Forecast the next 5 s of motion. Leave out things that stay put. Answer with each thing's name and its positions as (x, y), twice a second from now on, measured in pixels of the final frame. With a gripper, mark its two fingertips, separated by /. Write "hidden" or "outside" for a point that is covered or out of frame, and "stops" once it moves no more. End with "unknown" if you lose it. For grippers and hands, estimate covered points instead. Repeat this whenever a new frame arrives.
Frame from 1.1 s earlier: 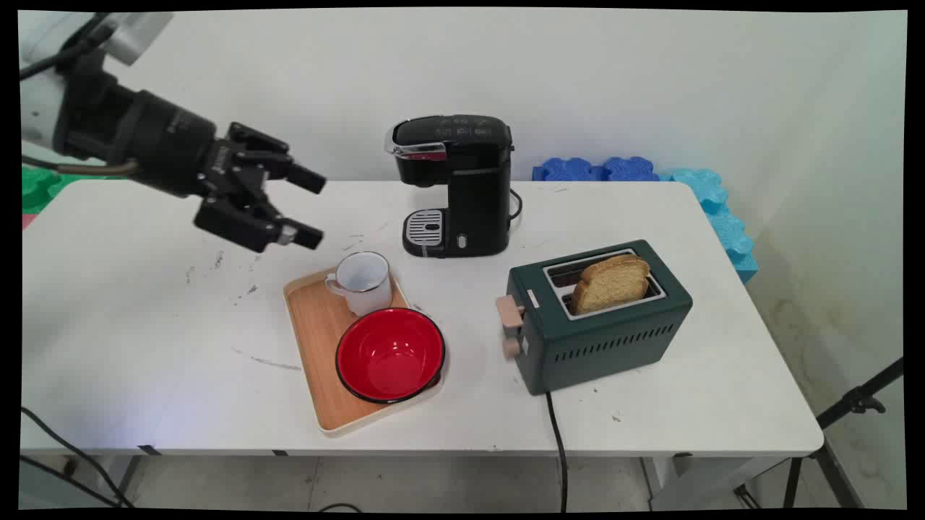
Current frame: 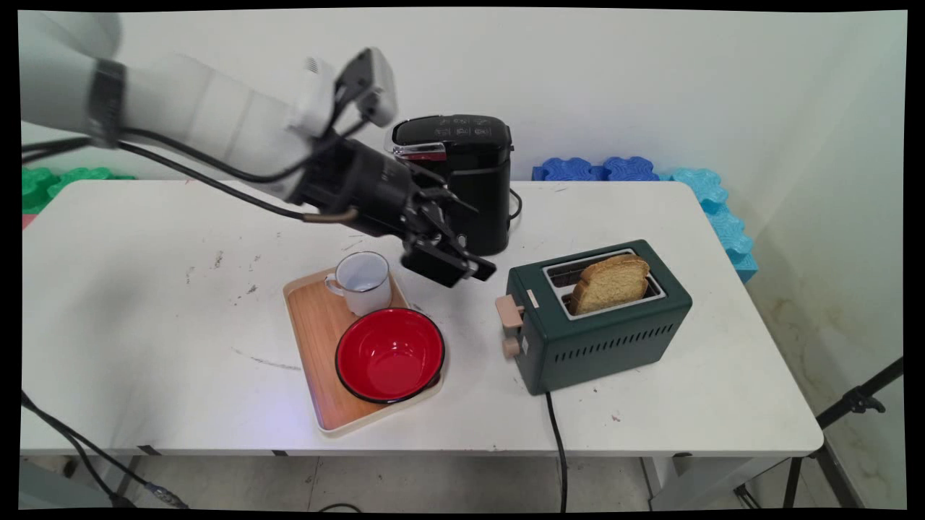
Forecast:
beige toaster lever: (509, 311) (509, 311) (509, 311) (509, 311) (509, 311) (509, 312) (507, 317) (507, 322) (506, 326) (506, 330) (506, 334)
black robot gripper: (493, 272)/(478, 212) (503, 275)/(496, 246) (502, 280)/(502, 271) (506, 291)/(508, 286) (510, 306)/(512, 300) (516, 312)/(517, 306) (516, 313)/(517, 308) (516, 316)/(517, 310) (515, 319)/(516, 313) stops

